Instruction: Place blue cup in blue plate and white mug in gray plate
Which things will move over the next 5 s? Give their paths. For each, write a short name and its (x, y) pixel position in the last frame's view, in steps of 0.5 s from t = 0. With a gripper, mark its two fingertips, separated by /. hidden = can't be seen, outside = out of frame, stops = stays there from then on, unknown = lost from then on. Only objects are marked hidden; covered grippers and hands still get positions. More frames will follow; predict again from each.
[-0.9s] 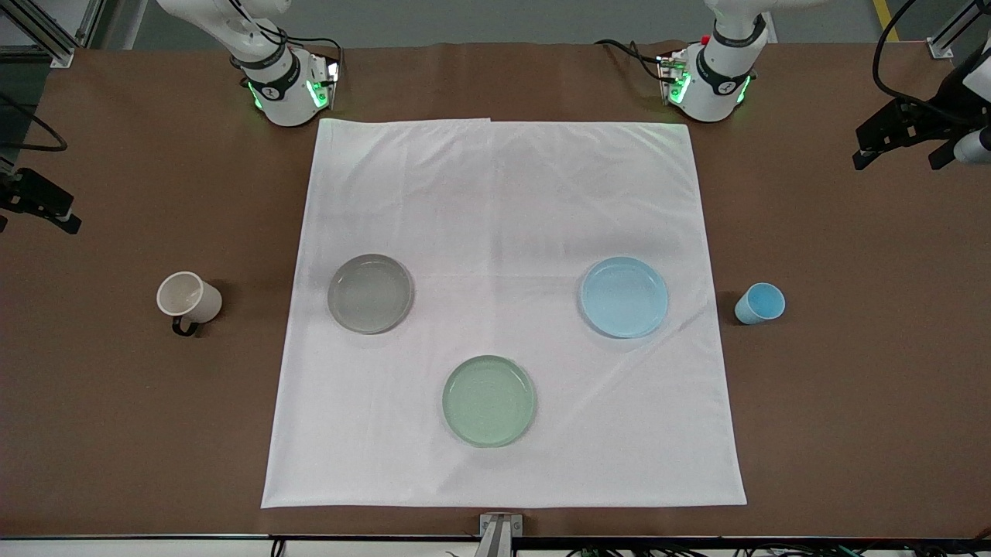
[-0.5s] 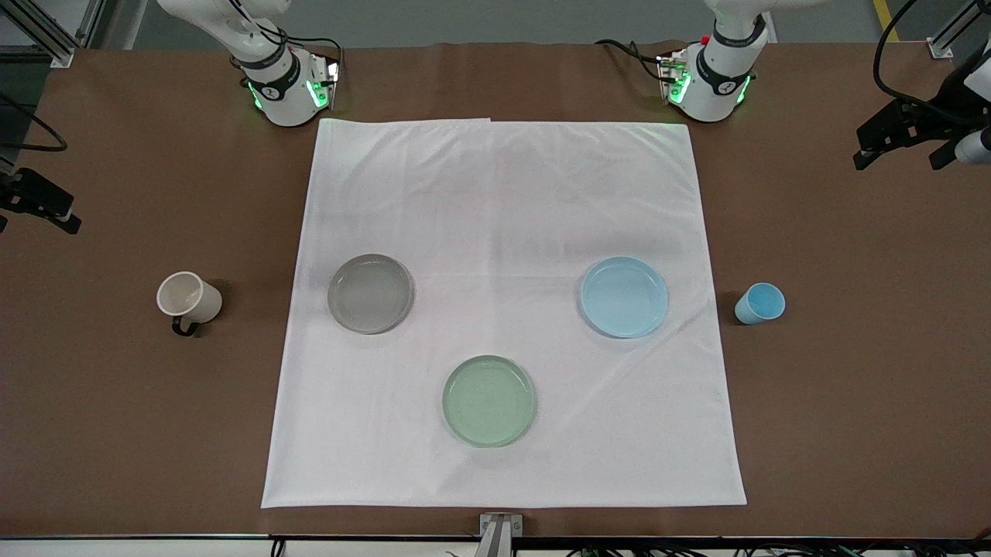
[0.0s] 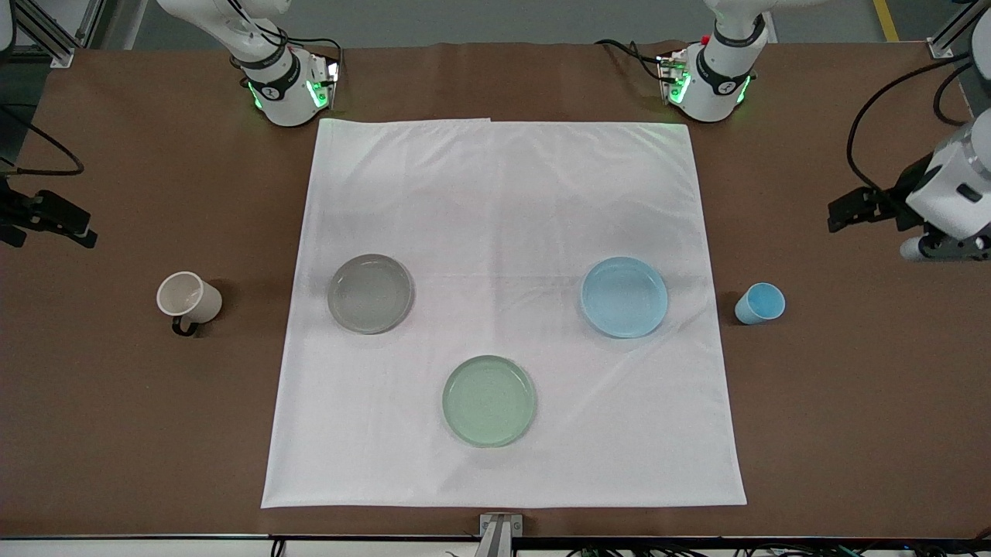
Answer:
blue cup: (759, 303) (759, 303) (759, 303) (759, 303) (740, 307) (668, 293) (636, 286) stops
white mug with black handle: (189, 300) (189, 300) (189, 300) (189, 300) (189, 300) (189, 300) (189, 300) (189, 293) (257, 287) (337, 282) (359, 284)
robot's left gripper: (833, 226)/(895, 225) (804, 278)/(853, 274) (775, 298)/(813, 294) (773, 301)/(788, 299) (755, 305)/(757, 305) (680, 291)/(681, 290) (644, 284)/(652, 281) (654, 317)/(692, 302) (764, 324)/(816, 304) (836, 250)/(904, 236) (870, 192)/(941, 186)
robot's right gripper: (26, 241)/(91, 241) (90, 294)/(143, 296) (126, 338)/(172, 337) (154, 332)/(195, 330) (165, 328)/(197, 327) (171, 332)/(191, 331) (179, 331)/(190, 331) (182, 331)/(191, 330) (270, 310)/(280, 310) (352, 311)/(360, 310) (353, 322)/(362, 321)

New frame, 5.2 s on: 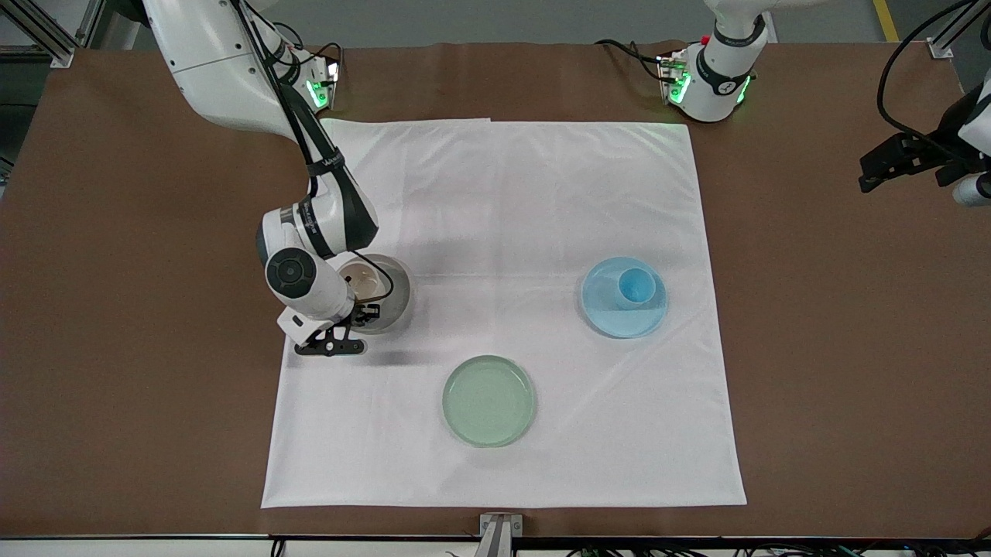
robot's left gripper: (864, 186)/(934, 181) (848, 171)/(915, 169) (839, 165)/(907, 163) (838, 166)/(905, 164) (834, 166)/(901, 164) (835, 169)/(902, 167) (833, 176)/(900, 175) stops
robot's right gripper: (354, 322)/(362, 321) (355, 321)/(363, 321) (326, 297)/(362, 297) (171, 217)/(223, 220) (102, 226)/(156, 226) (36, 236)/(99, 235) outside/(61, 230) stops

